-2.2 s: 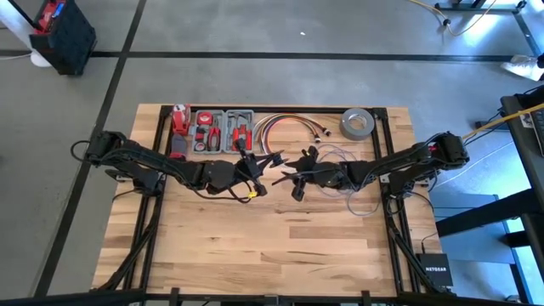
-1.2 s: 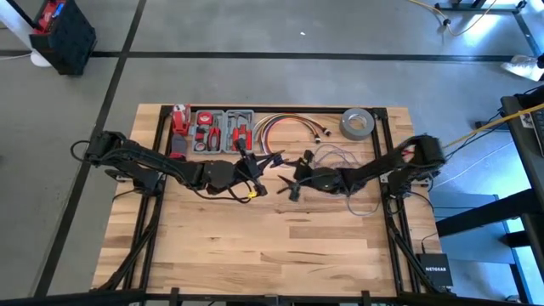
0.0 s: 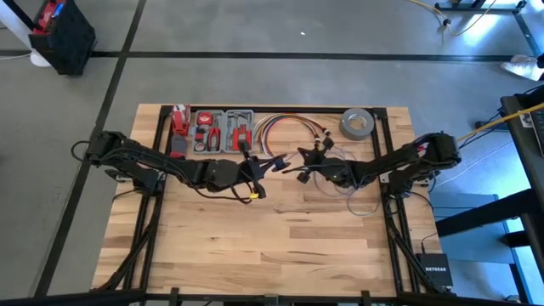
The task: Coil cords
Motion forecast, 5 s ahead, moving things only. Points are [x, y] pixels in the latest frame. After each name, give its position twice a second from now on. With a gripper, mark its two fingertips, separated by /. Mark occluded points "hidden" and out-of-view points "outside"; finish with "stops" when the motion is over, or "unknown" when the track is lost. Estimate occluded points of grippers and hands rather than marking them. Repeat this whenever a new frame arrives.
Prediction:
robot's right gripper: [299, 148]/[299, 148] [296, 149]/[297, 149] [286, 163]/[286, 163] [269, 168]/[269, 168] [264, 172]/[264, 171] [273, 169]/[273, 168] [280, 168]/[283, 160] [292, 180]/[294, 169] [286, 190]/[287, 179] [280, 194]/[281, 184] [284, 186]/[284, 185]

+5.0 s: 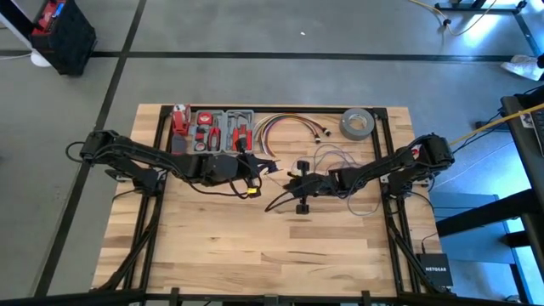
robot's left gripper: [272, 162]/[272, 162] [270, 165]/[270, 165] [270, 154]/[270, 154] [275, 151]/[275, 151] [277, 158]/[277, 158] [272, 159]/[272, 159] [272, 160]/[272, 160] [272, 160]/[272, 160] [272, 162]/[272, 162] [265, 160]/[265, 160] [267, 154]/[267, 154]
robot's right gripper: [284, 186]/[284, 185] [291, 166]/[292, 165] [284, 165]/[284, 165] [270, 170]/[270, 170] [274, 169]/[274, 168] [276, 172]/[278, 167] [286, 184]/[289, 172] [276, 181]/[278, 173] [283, 168]/[283, 167] [291, 158]/[291, 157] [289, 156]/[290, 155]

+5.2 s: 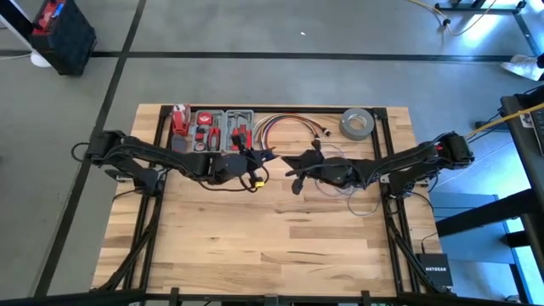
robot's right gripper: [282, 158]/[282, 158] [270, 166]/[270, 166] [274, 167]/[274, 167] [276, 171]/[278, 166] [281, 179]/[283, 169] [273, 177]/[276, 169] [279, 167]/[279, 166] [289, 155]/[289, 155] [295, 153]/[295, 153] [286, 165]/[286, 165] [275, 170]/[275, 170]

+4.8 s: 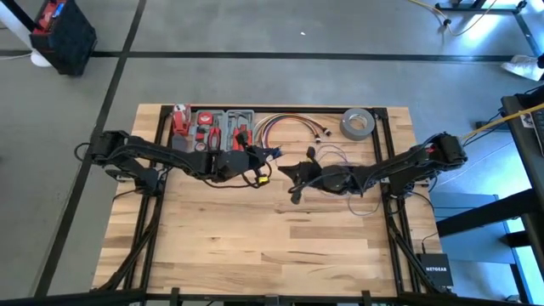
robot's right gripper: [278, 168]/[278, 168] [275, 169]/[275, 169] [279, 169]/[279, 167] [285, 173]/[289, 164] [293, 187]/[294, 176] [294, 177]/[297, 166] [293, 175]/[296, 164] [286, 183]/[288, 173] [281, 184]/[282, 173] [285, 173]/[287, 164] [287, 166]/[287, 165]

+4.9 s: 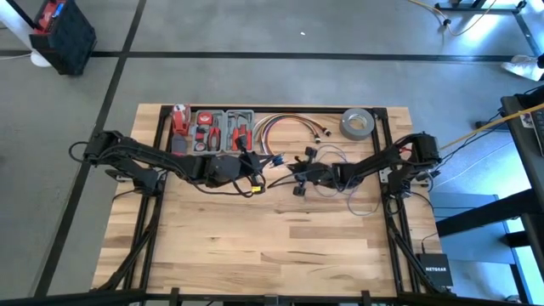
robot's right gripper: [287, 167]/[287, 166] [296, 155]/[296, 155] [287, 164]/[287, 164] [278, 172]/[278, 172] [275, 173]/[275, 173] [278, 171]/[279, 169] [283, 178]/[286, 169] [294, 175]/[296, 166] [300, 173]/[302, 164] stops

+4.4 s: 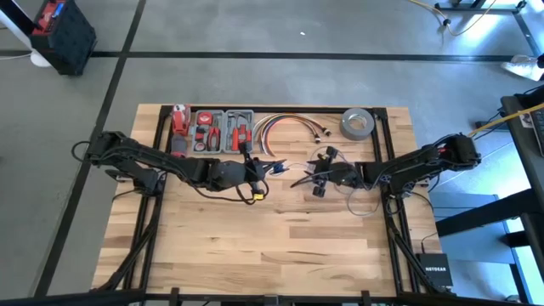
robot's left gripper: [275, 163]/[275, 163] [275, 163]/[275, 163] [276, 162]/[276, 162] [276, 162]/[276, 162] [276, 163]/[276, 163] [275, 163]/[275, 163] [269, 157]/[269, 157] [267, 150]/[267, 150] [276, 149]/[276, 149] [280, 153]/[280, 153] [270, 160]/[270, 160]
robot's right gripper: [304, 172]/[307, 164] [301, 172]/[304, 164] [298, 178]/[299, 169] [283, 173]/[285, 164] [283, 173]/[285, 165] [289, 161]/[290, 160] [300, 151]/[300, 151] [294, 151]/[294, 150] [282, 161]/[282, 161] [275, 167]/[275, 167] [282, 161]/[282, 161]

